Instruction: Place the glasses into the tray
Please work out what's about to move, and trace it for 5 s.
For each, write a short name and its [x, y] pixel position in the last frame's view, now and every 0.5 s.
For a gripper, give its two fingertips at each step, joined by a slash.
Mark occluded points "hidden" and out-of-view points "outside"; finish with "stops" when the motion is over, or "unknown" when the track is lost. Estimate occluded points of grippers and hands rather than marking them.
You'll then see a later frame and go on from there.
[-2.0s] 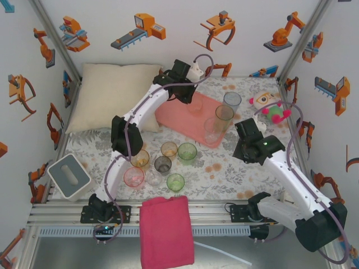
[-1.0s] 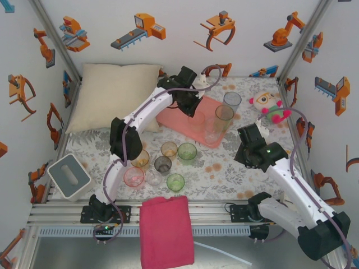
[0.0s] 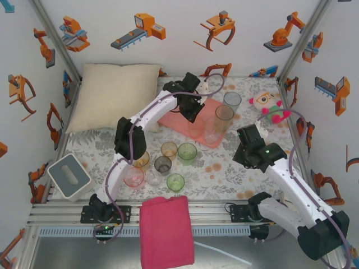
robot's left gripper: [197, 113]/[199, 116] [196, 109]/[200, 114] [191, 98]/[197, 106] [170, 87]/[180, 97] [166, 94]/[176, 104] stops
robot's right gripper: [241, 150]/[247, 153] [235, 147]/[241, 150] [233, 144]/[240, 148] [230, 139]/[236, 143] [229, 136]/[235, 141] stops

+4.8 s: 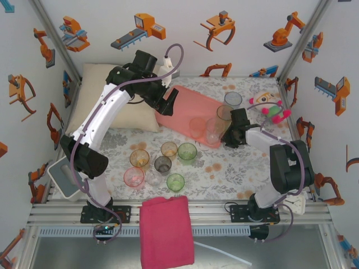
pink tray: [195, 116] [197, 119] [199, 121] [201, 123] stops
pink glass: [197, 128] [200, 131] [203, 134] [205, 136] stops
tall clear glass: [214, 131] [217, 134] [220, 138] [222, 140] stops
tall amber glass: [224, 119] [227, 122] [231, 125] [232, 127] stops
tall blue glass: [232, 103] [235, 106] [238, 108] [240, 110] stops
robot's left gripper: [164, 95]/[174, 105] [164, 95]/[175, 105] [163, 94]/[174, 104] [163, 94]/[174, 104] [163, 95]/[174, 105] [164, 99]/[175, 110] [187, 122]/[193, 134] [190, 132]/[195, 143] [192, 135]/[195, 143] [192, 138]/[194, 142] [193, 140]/[193, 141]
robot's right gripper: [229, 136]/[233, 139] [232, 137]/[236, 140] [235, 142]/[239, 145] [238, 146]/[242, 149] [239, 147]/[245, 151] [244, 149]/[250, 153] [253, 153]/[260, 157] stops

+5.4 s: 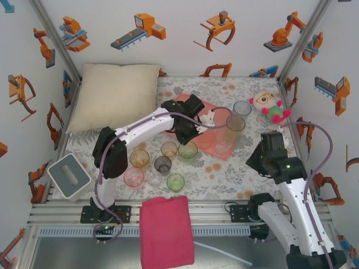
green glass: [188, 152] [194, 128] [198, 114] [201, 109] [205, 112] [209, 117] [211, 121] stops
robot's left gripper: [192, 138]/[193, 139] [198, 115]/[198, 116] [196, 96]/[196, 97] [203, 95]/[204, 95] [208, 97]/[208, 98] [212, 104]/[213, 104] [215, 108]/[215, 110] [215, 107]/[216, 110] [215, 107]/[217, 111] [214, 105]/[218, 113] [207, 96]/[214, 107]

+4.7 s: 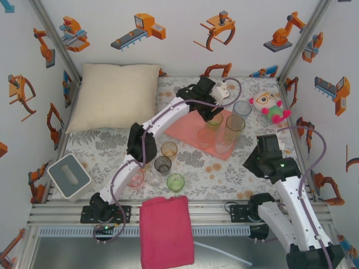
robot's left gripper: [212, 103]/[217, 113] [201, 90]/[208, 102] [178, 139]/[181, 153] [184, 151]/[185, 164] [186, 161]/[186, 173] [186, 163]/[186, 174] [185, 164]/[185, 176] [176, 134]/[180, 155] [141, 109]/[155, 127] [132, 117]/[147, 132] [128, 121]/[143, 134]
robot's right gripper: [252, 158]/[258, 162] [252, 157]/[258, 161] [252, 157]/[258, 161] [252, 158]/[258, 162] [252, 159]/[258, 163] [252, 159]/[258, 164] [253, 159]/[259, 163] [245, 147]/[253, 150] [197, 158]/[206, 156] [178, 167]/[187, 165] [180, 168]/[188, 167]

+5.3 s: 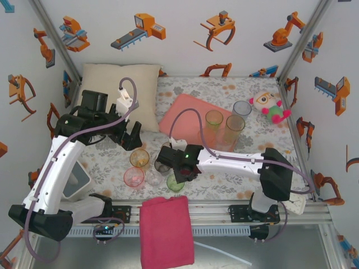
small light green glass: [176, 183] [176, 183] [180, 178] [185, 147] [194, 128] [204, 113] [215, 98] [217, 102] [219, 106] [220, 109] [220, 111]
robot's right gripper: [181, 170]/[187, 168] [184, 170]/[185, 170] [189, 167]/[189, 167] [193, 138]/[193, 138] [210, 102]/[210, 102] [218, 89]/[218, 89] [227, 91]/[227, 91] [232, 96]/[232, 96] [232, 100]/[232, 100] [232, 102]/[232, 102] [231, 104]/[233, 104]

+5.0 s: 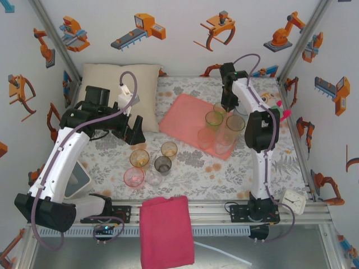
robot's left gripper: [131, 120]/[145, 131] [131, 120]/[145, 130] [131, 120]/[146, 130] [132, 120]/[146, 131] [135, 118]/[149, 130] [139, 128]/[150, 141] [131, 138]/[141, 147] [133, 141]/[142, 149] [136, 145]/[141, 149] [137, 146]/[139, 148] [136, 145]/[137, 146]
robot's right gripper: [231, 104]/[233, 104] [229, 101]/[234, 102] [229, 96]/[234, 97] [228, 92]/[234, 93] [230, 80]/[236, 81] [248, 101]/[255, 103] [255, 140]/[261, 142] [254, 144]/[260, 146] stops

